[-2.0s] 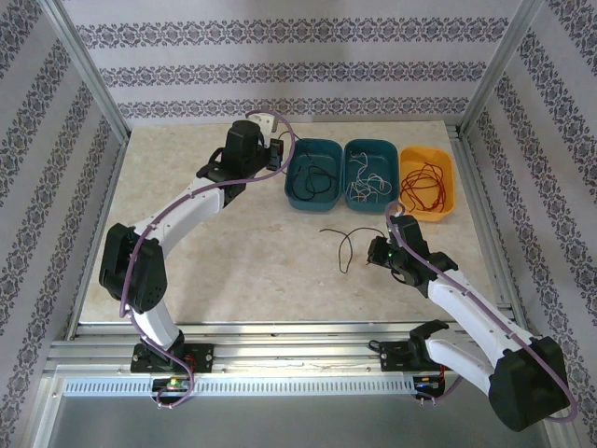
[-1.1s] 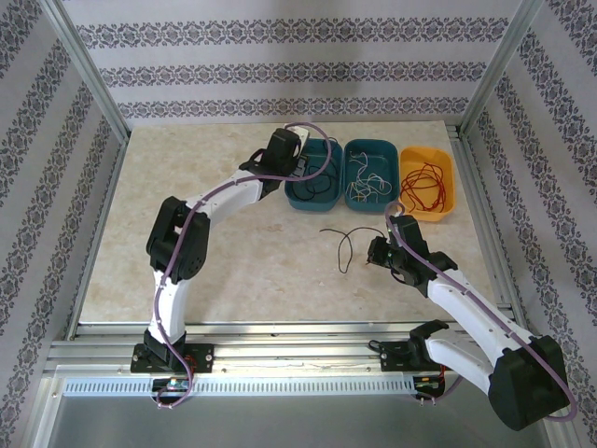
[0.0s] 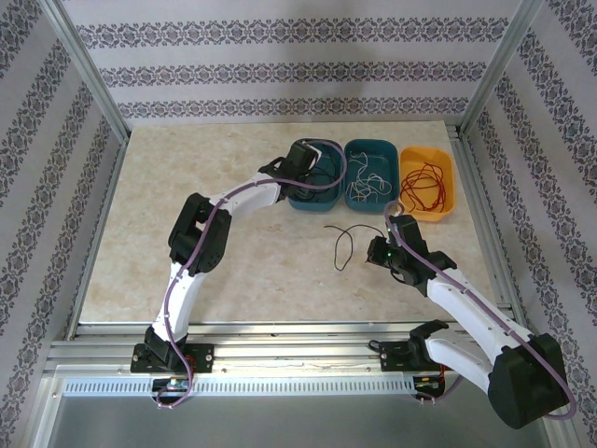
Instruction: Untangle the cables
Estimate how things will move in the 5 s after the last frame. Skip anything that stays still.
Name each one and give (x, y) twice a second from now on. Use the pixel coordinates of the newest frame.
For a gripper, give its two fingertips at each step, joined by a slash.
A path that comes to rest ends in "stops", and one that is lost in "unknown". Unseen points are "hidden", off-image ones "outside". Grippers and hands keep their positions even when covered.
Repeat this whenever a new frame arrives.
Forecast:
thin black cable: (350, 241) (350, 241) (351, 238) (351, 233) (350, 227) (345, 217) (337, 190) (327, 161) (322, 152) (320, 152) (319, 157)
robot's left gripper: (294, 173)/(304, 179) (292, 167)/(308, 176) (277, 156)/(307, 170) (239, 189)/(273, 198) (208, 207)/(244, 211) (195, 227)/(231, 226) (196, 227)/(232, 227) (195, 226)/(231, 227) stops
robot's right gripper: (373, 247)/(375, 248) (372, 247)/(375, 248) (374, 244)/(376, 245) (366, 228)/(369, 228) (358, 202)/(360, 202) (354, 186)/(356, 186) (347, 149)/(350, 149) (345, 105)/(348, 105) (337, 89)/(339, 89) (334, 84)/(337, 84) (323, 94)/(325, 94)

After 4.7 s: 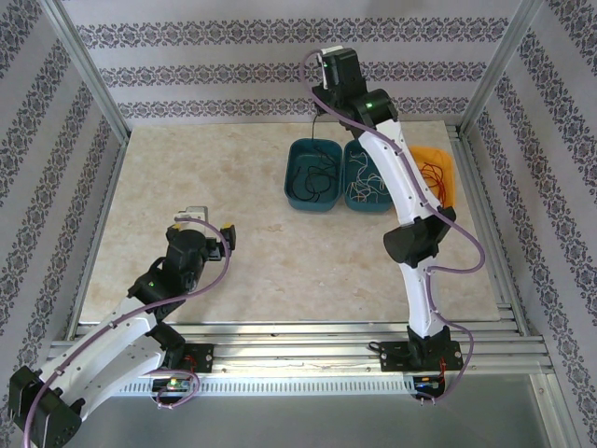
thin black cable: (320, 152) (319, 160) (318, 168) (317, 170) (314, 175) stops
robot's left gripper: (189, 224)/(226, 225) (192, 225)/(228, 227) (193, 225)/(229, 227) (193, 226)/(229, 227) (195, 226)/(230, 228) (195, 226)/(231, 228) (196, 226)/(231, 228) (193, 226)/(229, 227) (178, 226)/(215, 225) (159, 229)/(195, 224) (155, 228)/(188, 223)
robot's right gripper: (329, 90)/(332, 90) (320, 109)/(322, 109) (317, 131)/(318, 131) (332, 136)/(333, 136) (329, 167)/(330, 167) (322, 176)/(330, 174) (323, 162)/(340, 160) (341, 178)/(376, 176) (372, 214)/(408, 213) (387, 222)/(423, 222) (398, 220)/(435, 222)

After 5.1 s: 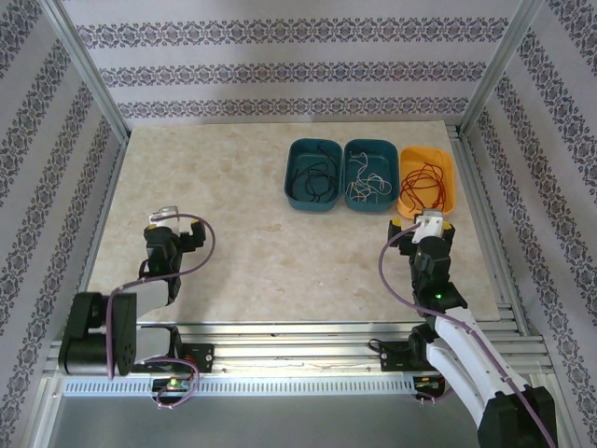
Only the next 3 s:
robot's left gripper: (161, 224)/(194, 220) (178, 210)/(208, 211) (183, 205)/(213, 208) stops
robot's right gripper: (400, 219)/(436, 222) (401, 218)/(437, 222) (397, 217)/(430, 220) (395, 212)/(427, 215) (382, 203)/(412, 200) (392, 205)/(423, 207) (392, 205)/(423, 207)

